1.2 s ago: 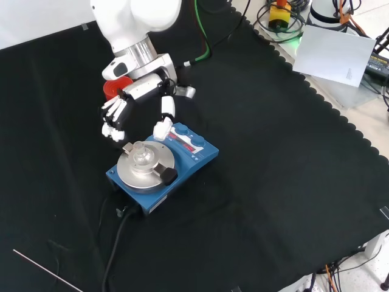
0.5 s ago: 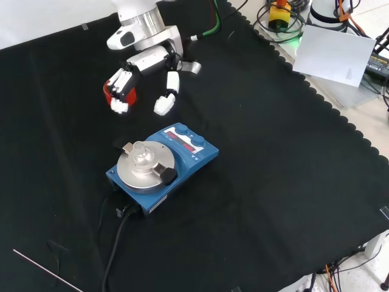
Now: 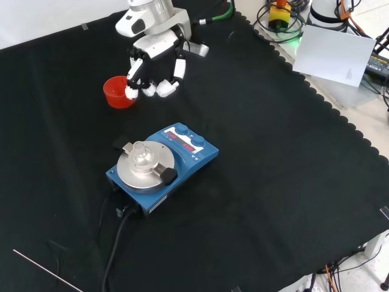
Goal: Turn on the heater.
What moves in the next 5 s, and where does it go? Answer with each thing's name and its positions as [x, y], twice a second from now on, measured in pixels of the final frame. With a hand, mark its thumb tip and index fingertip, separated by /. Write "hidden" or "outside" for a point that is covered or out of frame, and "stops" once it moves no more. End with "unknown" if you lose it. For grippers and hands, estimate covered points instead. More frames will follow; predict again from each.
white and black robot hand: [161, 93]/[132, 96] [176, 89]/[145, 95] [192, 85]/[160, 100] [204, 85]/[174, 105] [215, 88]/[187, 111] [218, 92]/[191, 117] [221, 96]/[196, 123] [225, 101]/[201, 128] [225, 103]/[202, 132] [225, 106]/[202, 134] [224, 107]/[202, 136]

